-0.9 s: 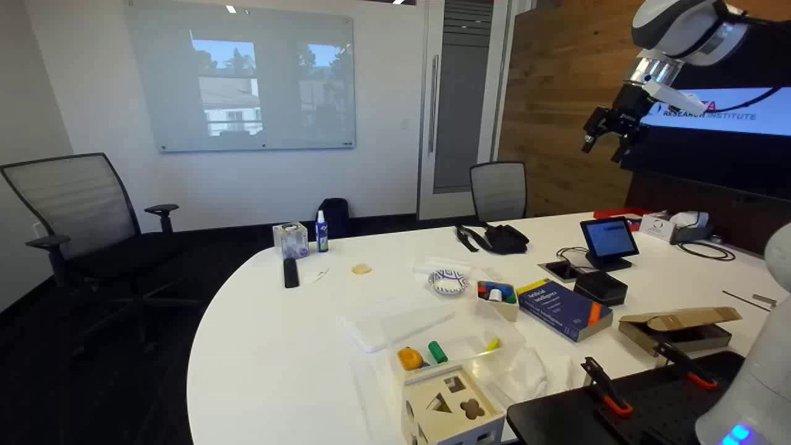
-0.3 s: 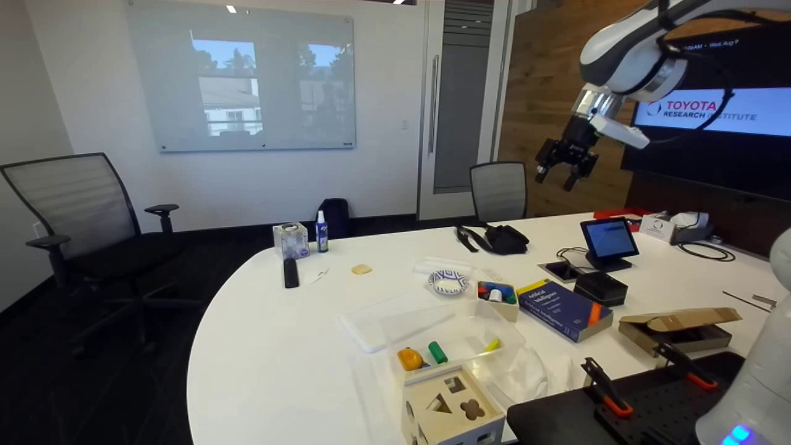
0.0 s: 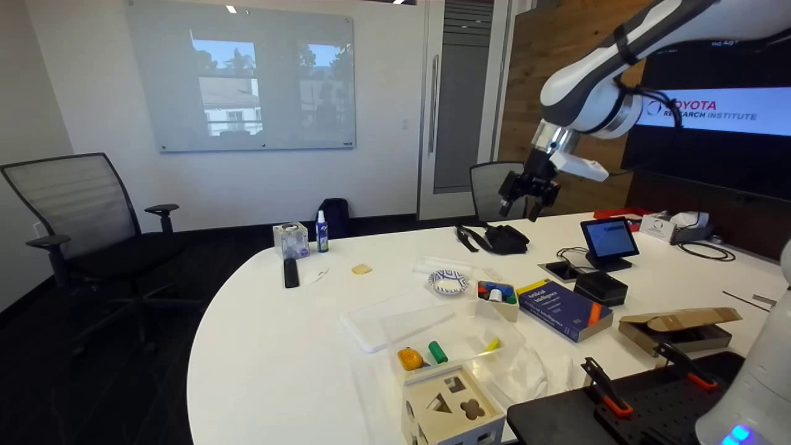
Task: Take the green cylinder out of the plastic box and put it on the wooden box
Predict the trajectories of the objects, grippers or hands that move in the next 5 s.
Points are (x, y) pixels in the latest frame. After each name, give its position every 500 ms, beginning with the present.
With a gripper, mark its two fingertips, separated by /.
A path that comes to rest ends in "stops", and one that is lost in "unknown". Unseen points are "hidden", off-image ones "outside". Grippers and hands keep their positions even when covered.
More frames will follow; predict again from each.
green cylinder: (438, 352) (438, 352) (438, 352) (438, 352) (438, 352) (440, 335) (455, 292) (484, 263) (489, 273) (485, 287) (483, 290)
gripper: (530, 218)/(504, 214) (485, 285)/(457, 287) (469, 331)/(441, 336) (450, 340)/(423, 346) (442, 350)/(429, 353) (441, 348)/(431, 350) (450, 289)/(441, 290) (493, 259)/(483, 258) (492, 273)/(483, 272) (490, 282)/(480, 282) (493, 276)/(469, 274)

